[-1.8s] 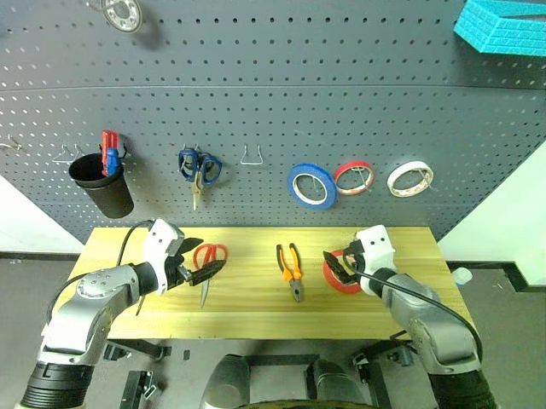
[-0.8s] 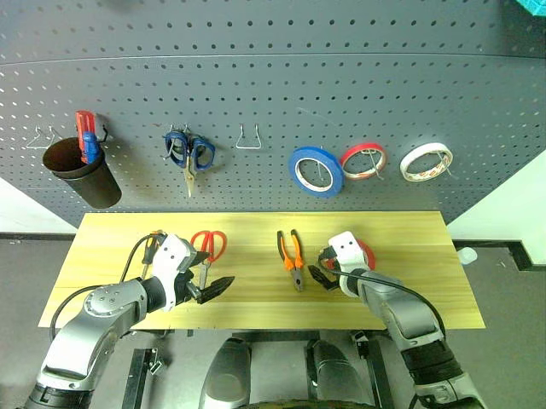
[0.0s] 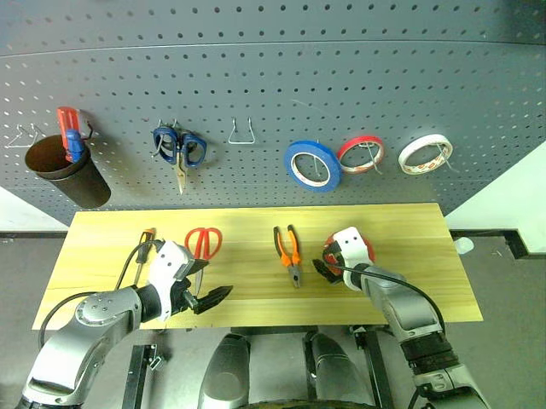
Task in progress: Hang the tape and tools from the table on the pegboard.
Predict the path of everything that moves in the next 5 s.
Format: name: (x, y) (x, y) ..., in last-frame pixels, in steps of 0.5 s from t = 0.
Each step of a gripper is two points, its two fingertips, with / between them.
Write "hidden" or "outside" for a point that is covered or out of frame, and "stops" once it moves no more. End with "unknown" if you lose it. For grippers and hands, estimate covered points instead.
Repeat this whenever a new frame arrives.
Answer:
wide red tape roll: (350, 254) (347, 252) (348, 251) (353, 248) (364, 247) (377, 248) (385, 221) (385, 187) (375, 174) (364, 171) (364, 168)
left gripper: (210, 262)/(233, 286) (207, 261)/(230, 285) (204, 260)/(227, 285) (205, 258)/(228, 284) (210, 242)/(234, 268) (218, 222)/(242, 248) (219, 207)/(246, 236) (218, 198)/(247, 228) (217, 195)/(246, 225) (215, 193)/(244, 222) (213, 192)/(243, 219)
right gripper: (312, 260)/(337, 244) (320, 262)/(343, 245) (320, 260)/(343, 245) (329, 256)/(341, 247) (340, 257)/(351, 251) (352, 259)/(365, 255) (357, 235)/(372, 229) (355, 201)/(372, 195) (346, 187)/(362, 181) (337, 183)/(352, 178) (335, 182)/(350, 177)

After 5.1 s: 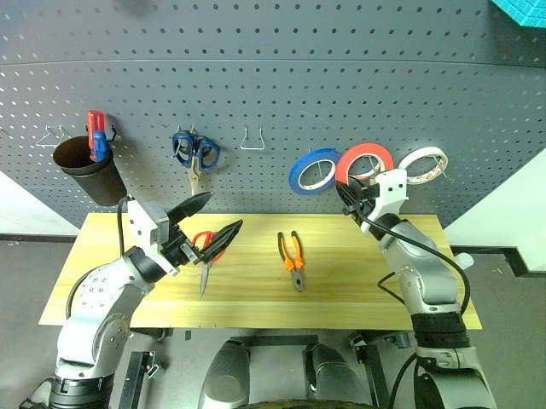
wide red tape roll: (364, 168) (366, 168) (365, 169) (364, 170) (364, 168) (364, 164) (363, 159) (365, 156) (366, 154) stops
black and orange screwdriver: hidden hidden hidden (148, 263) (148, 263) (145, 262) (142, 261) (140, 260) stops
left gripper: (213, 192)/(243, 219) (213, 192)/(243, 220) (208, 199)/(237, 226) (203, 221)/(230, 247) (203, 242)/(229, 267) (203, 251)/(231, 275) (204, 260)/(233, 284) (203, 265)/(233, 288) stops
right gripper: (335, 181)/(350, 177) (330, 188)/(361, 180) (324, 194)/(362, 179) (308, 232)/(339, 213) (286, 257)/(313, 238) (281, 260)/(311, 240) (275, 262)/(308, 242) (277, 263)/(310, 241) (281, 262)/(313, 239) (282, 256)/(313, 236) (278, 258)/(307, 240)

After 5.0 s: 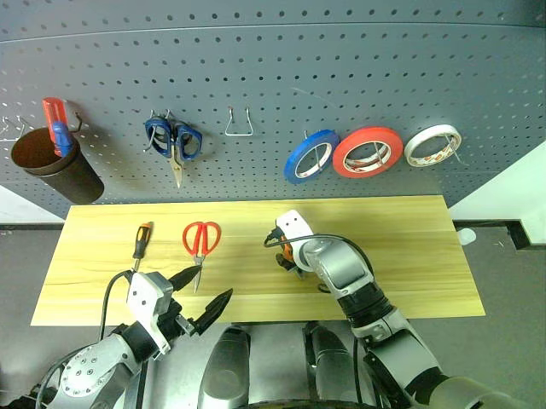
wide red tape roll: (368, 153) (368, 152) (369, 151) (371, 151) (371, 152) (371, 159) (366, 165) (368, 168) stops
orange and black pliers: (291, 250) (290, 248) (289, 246) (289, 235) (291, 214) (276, 190) (247, 108) (229, 80) (232, 82) (233, 84) (236, 87)
red-handled scissors: (200, 250) (200, 249) (200, 249) (200, 249) (200, 249) (203, 251) (204, 256) (207, 256) stops
black and orange screwdriver: (138, 257) (138, 257) (137, 257) (137, 256) (138, 256) (142, 259) (145, 264) (149, 263) stops
left gripper: (202, 266)/(233, 288) (203, 265)/(234, 287) (203, 264)/(234, 286) (201, 255)/(233, 278) (196, 244)/(229, 265) (191, 226)/(225, 249) (190, 214)/(224, 236) (186, 211)/(222, 231) (184, 211)/(220, 232) stops
right gripper: (278, 258)/(307, 240) (279, 256)/(301, 243) (280, 254)/(296, 245) (282, 245)/(296, 237) (279, 223)/(296, 214) (264, 204)/(291, 193) (230, 129)/(268, 107) (210, 97)/(248, 83) (214, 97)/(250, 86) (215, 98)/(250, 88) (220, 101)/(253, 92)

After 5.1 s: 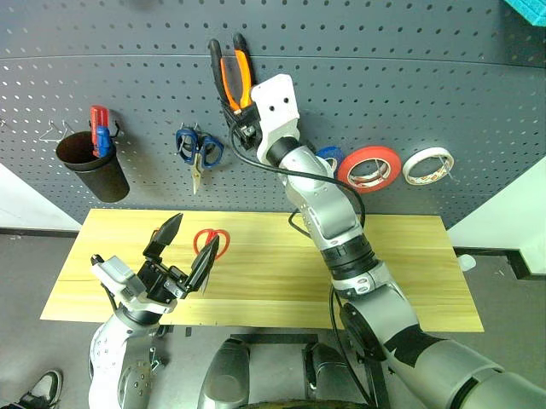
orange and black pliers: (236, 88) (248, 89) (260, 91) (261, 98) (257, 118) (255, 129) stops
left gripper: (183, 213)/(218, 234) (182, 213)/(218, 234) (181, 212)/(218, 234) (180, 213)/(218, 234) (180, 212)/(218, 234) (181, 212)/(218, 234) (182, 218)/(218, 235) (182, 224)/(218, 236) (189, 229)/(222, 235) (191, 252)/(223, 253) (183, 255)/(217, 254)
right gripper: (221, 101)/(253, 93) (232, 102)/(264, 95) (244, 103)/(275, 98) (245, 109)/(275, 104) (241, 124)/(272, 118) (238, 129)/(284, 116) (256, 155)/(298, 136) (274, 180)/(312, 157) (254, 231)/(283, 196) (244, 212)/(275, 180) (241, 228)/(273, 191)

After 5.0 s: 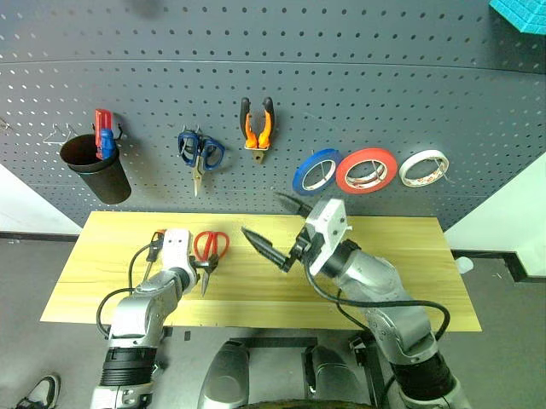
red-handled scissors: (209, 256) (209, 256) (209, 256) (209, 257) (210, 257) (211, 258) (210, 259) (213, 257) (212, 224) (208, 188) (199, 179)
left gripper: (183, 255)/(217, 254) (189, 261)/(224, 260) (192, 262)/(225, 262) (194, 263)/(223, 263) (199, 264)/(218, 264) (205, 265)/(213, 265) (204, 267)/(212, 268) (206, 265)/(214, 267) (204, 230)/(216, 234) (199, 193)/(214, 199) (190, 182)/(206, 188)
right gripper: (241, 228)/(273, 191) (241, 243)/(269, 206) (243, 242)/(271, 206) (244, 241)/(272, 206) (244, 239)/(272, 204) (243, 237)/(272, 202) (242, 234)/(272, 199) (247, 229)/(276, 195) (269, 227)/(300, 196) (293, 229)/(325, 202) (295, 230)/(326, 202)

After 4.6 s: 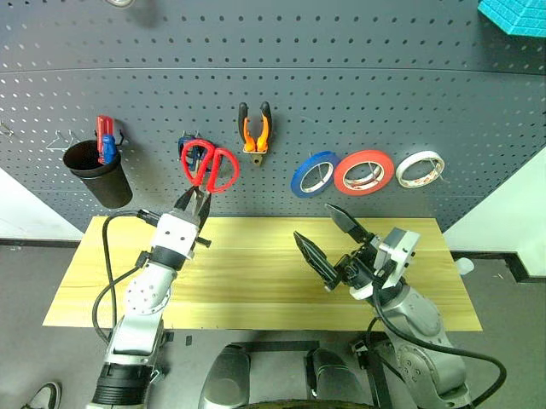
wide red tape roll: (364, 172) (366, 173) (367, 174) (367, 174) (367, 174) (367, 174) (365, 174) (360, 169) (365, 164) (357, 158) (354, 157)
orange and black pliers: (255, 135) (257, 135) (259, 135) (259, 135) (259, 135) (259, 135) (258, 135) (250, 132) (251, 125) (239, 122) (235, 121)
red-handled scissors: (203, 184) (198, 178) (193, 171) (196, 171) (199, 169) (201, 167) (199, 167) (189, 166) (187, 160) (175, 158) (171, 159)
black and orange screwdriver: hidden hidden hidden hidden hidden hidden (153, 265) (148, 266) (145, 262) (137, 264) (140, 268)
left gripper: (195, 187)/(211, 193) (189, 181)/(204, 187) (183, 176)/(198, 182) (181, 181)/(203, 190) (177, 186)/(207, 197) (173, 191)/(210, 204) (122, 218)/(165, 219) (116, 239)/(159, 239) (108, 254)/(149, 255) (119, 251)/(159, 251) (134, 254)/(148, 254)
right gripper: (294, 231)/(325, 204) (295, 230)/(326, 202) (295, 228)/(328, 200) (293, 229)/(326, 201) (291, 231)/(324, 203) (289, 233)/(322, 204) (289, 242)/(322, 212) (294, 256)/(325, 224) (297, 265)/(328, 231) stops

